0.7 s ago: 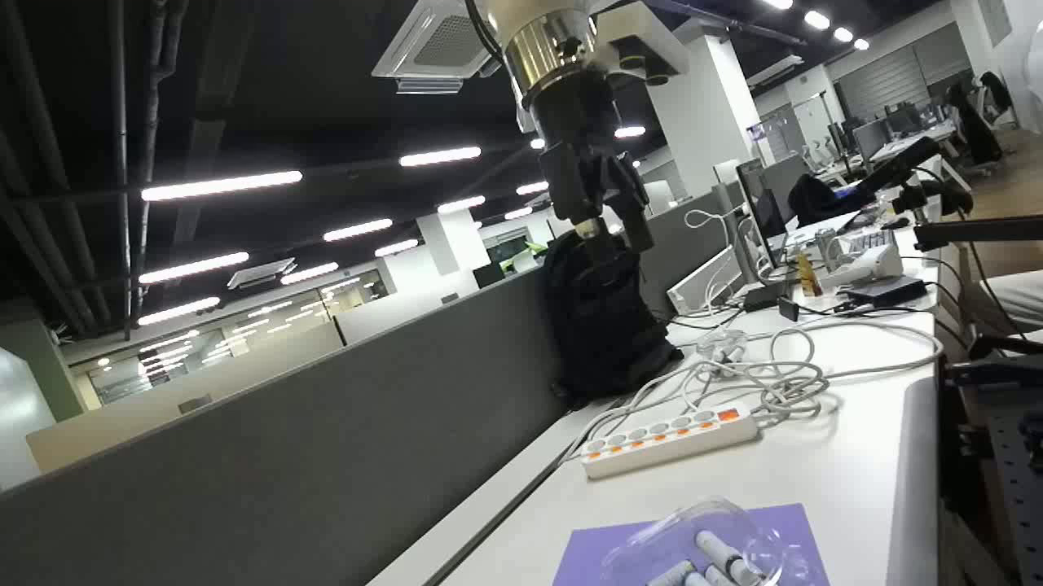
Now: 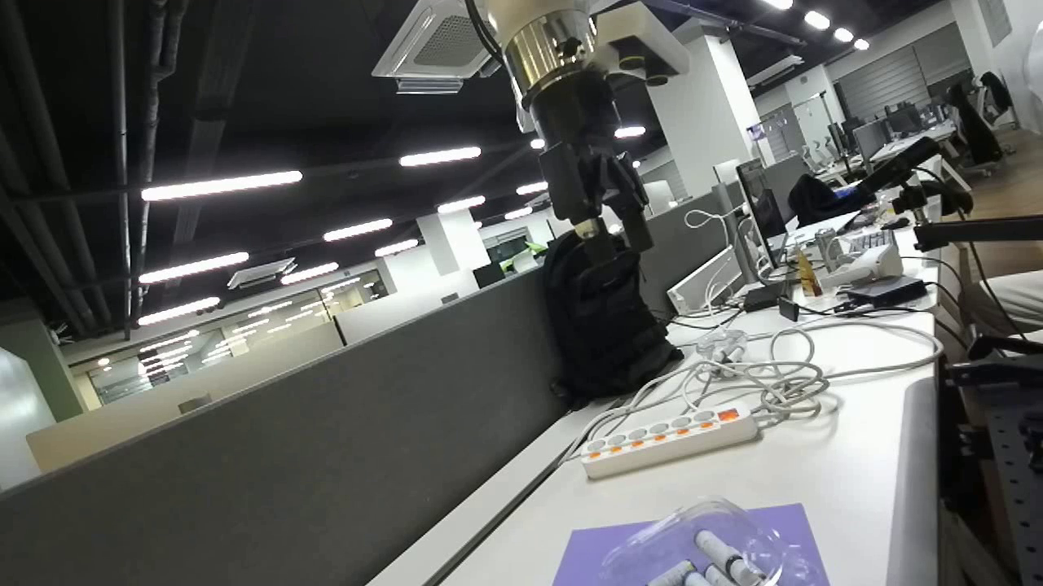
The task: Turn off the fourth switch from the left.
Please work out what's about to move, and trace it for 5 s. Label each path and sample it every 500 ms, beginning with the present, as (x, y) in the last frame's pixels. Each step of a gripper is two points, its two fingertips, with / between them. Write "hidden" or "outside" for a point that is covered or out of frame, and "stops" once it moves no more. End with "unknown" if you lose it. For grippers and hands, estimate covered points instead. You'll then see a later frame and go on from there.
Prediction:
black robot gripper: (603, 265)/(644, 249) (586, 270)/(632, 252) (573, 277)/(624, 258) (590, 305)/(633, 285) (599, 330)/(629, 309) (607, 355)/(617, 334) (612, 371)/(609, 349) (618, 381)/(602, 358) (628, 396)/(597, 371) (639, 412)/(596, 384) (647, 426)/(603, 397)

